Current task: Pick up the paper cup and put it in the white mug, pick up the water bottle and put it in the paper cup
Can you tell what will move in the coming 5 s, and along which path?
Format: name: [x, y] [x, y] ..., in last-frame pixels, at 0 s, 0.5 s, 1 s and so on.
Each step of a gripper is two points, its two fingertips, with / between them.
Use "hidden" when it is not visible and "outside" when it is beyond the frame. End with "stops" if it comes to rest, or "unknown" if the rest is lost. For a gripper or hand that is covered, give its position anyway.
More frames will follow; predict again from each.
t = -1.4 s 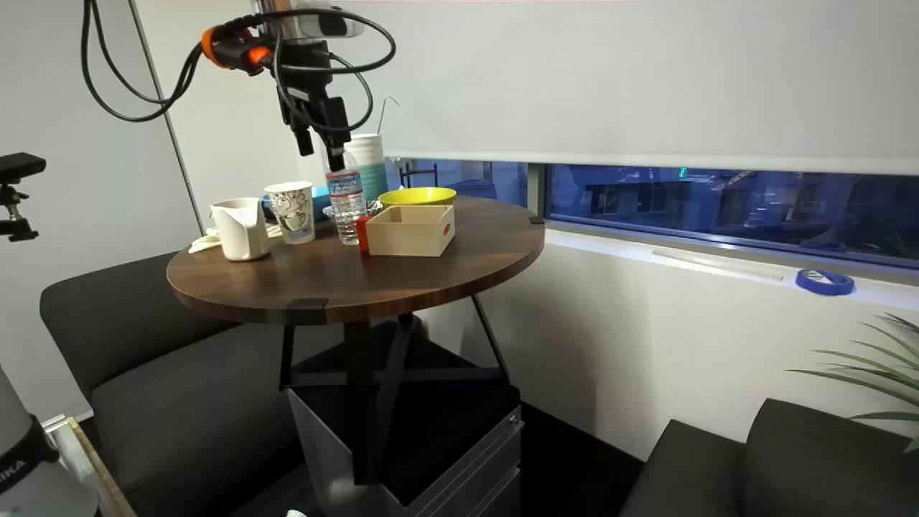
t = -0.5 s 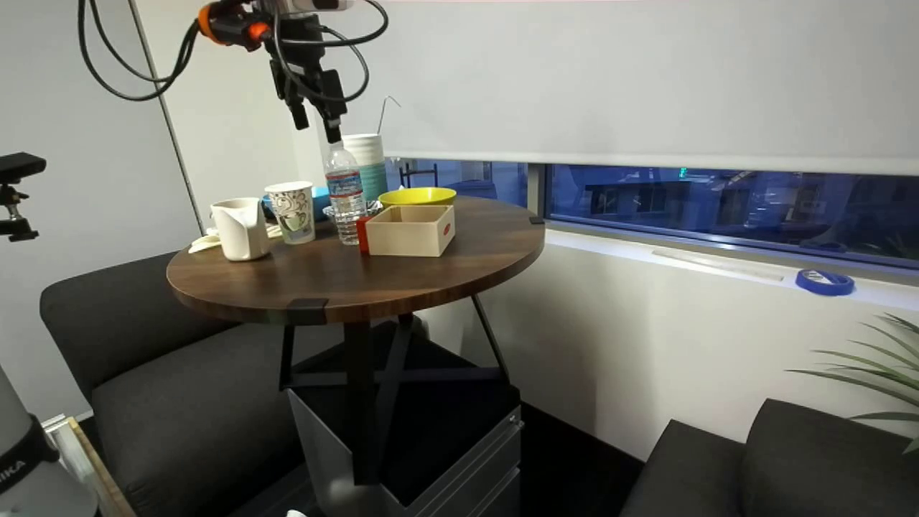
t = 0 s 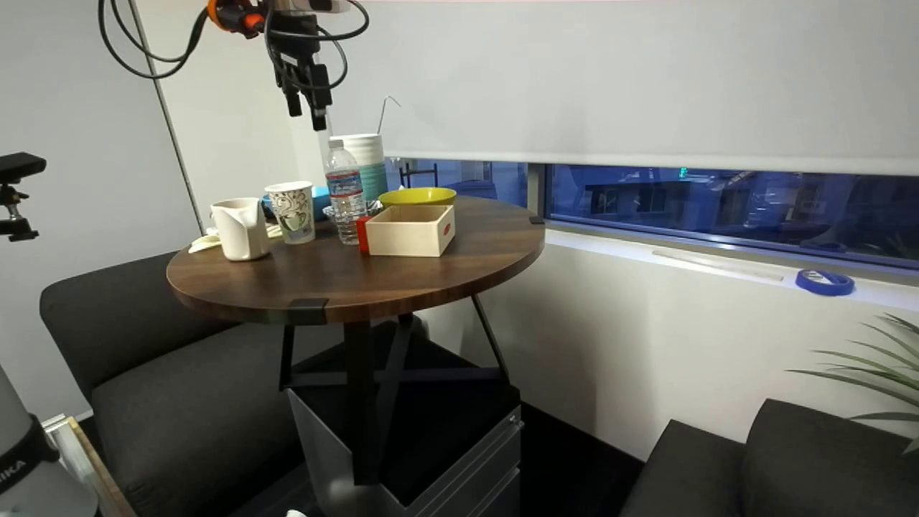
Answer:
patterned paper cup: [292, 213] [292, 213] [292, 213] [292, 213] [292, 213] [292, 213] [292, 213] [294, 212] [304, 203] [285, 162] [256, 148]
gripper: [319, 130]/[297, 118] [303, 141]/[284, 129] [299, 149]/[279, 137] [295, 166]/[274, 155] [295, 186]/[275, 173] [299, 193]/[283, 180] [302, 201]/[292, 192] [301, 200]/[300, 199] [310, 188]/[309, 187] [297, 142]/[296, 142] [259, 126]/[259, 126]

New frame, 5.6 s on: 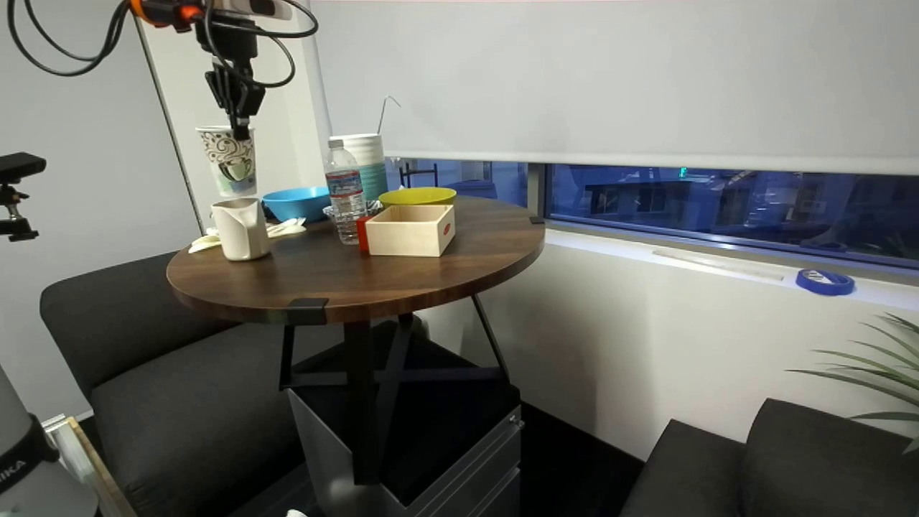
patterned paper cup: [231, 161] [227, 170] [237, 210] stops
gripper: [243, 140]/[242, 140] [240, 151]/[239, 151] [247, 156]/[240, 152] [290, 129]/[273, 120] [318, 131]/[298, 127] [329, 145]/[308, 144] [338, 148]/[319, 147] [341, 156]/[330, 155] stops

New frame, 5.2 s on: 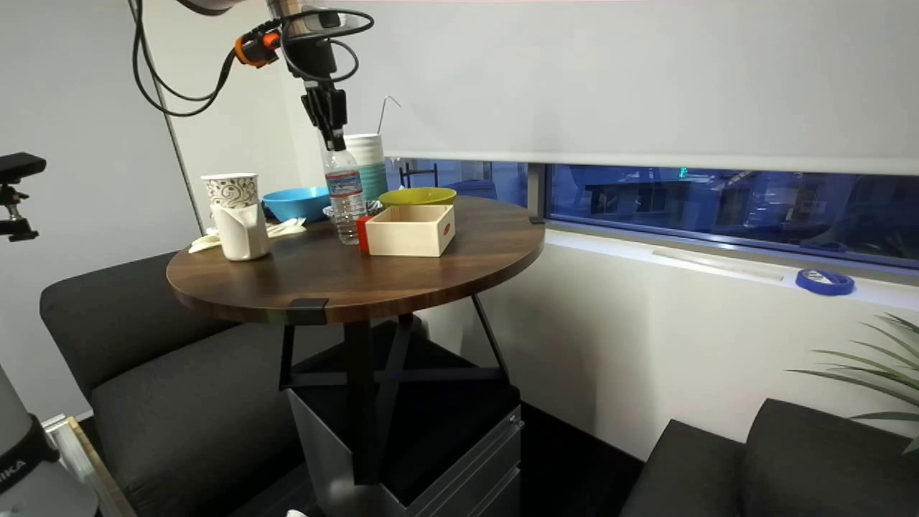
clear plastic water bottle: [345, 195] [342, 191] [318, 152] [292, 132] [265, 116] [239, 100] [227, 109] [225, 120] [226, 131] [228, 139] [235, 170]
gripper: [340, 151]/[333, 150] [337, 147]/[331, 147] [310, 102]/[304, 103] [286, 54]/[280, 57] [257, 33]/[250, 37] [231, 42]/[222, 44] [220, 51]/[209, 53] [223, 62]/[211, 63] [228, 74]/[216, 75] [230, 82]/[217, 82] [229, 92]/[217, 92]

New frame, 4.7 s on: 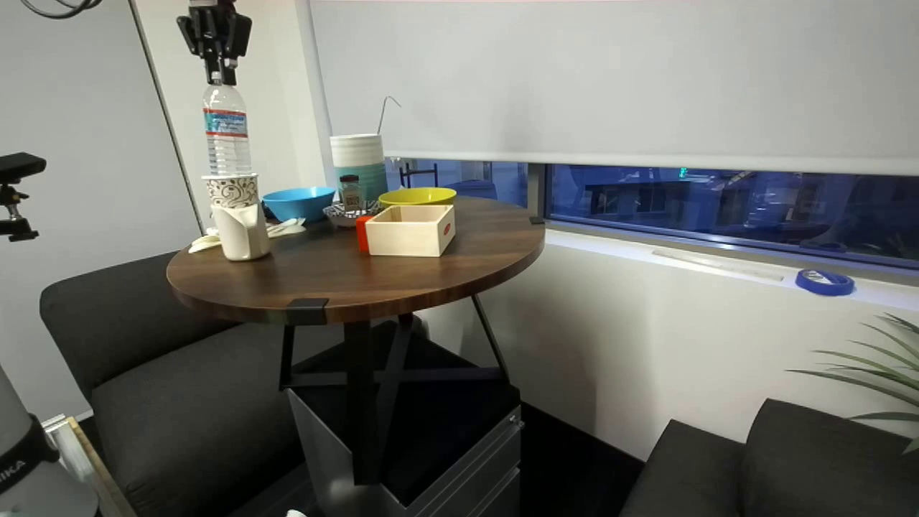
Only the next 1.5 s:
clear plastic water bottle: [228, 141] [238, 185] stops
gripper: [230, 85]/[217, 85] [229, 94]/[216, 94] [234, 88]/[209, 87] [247, 66]/[211, 64]

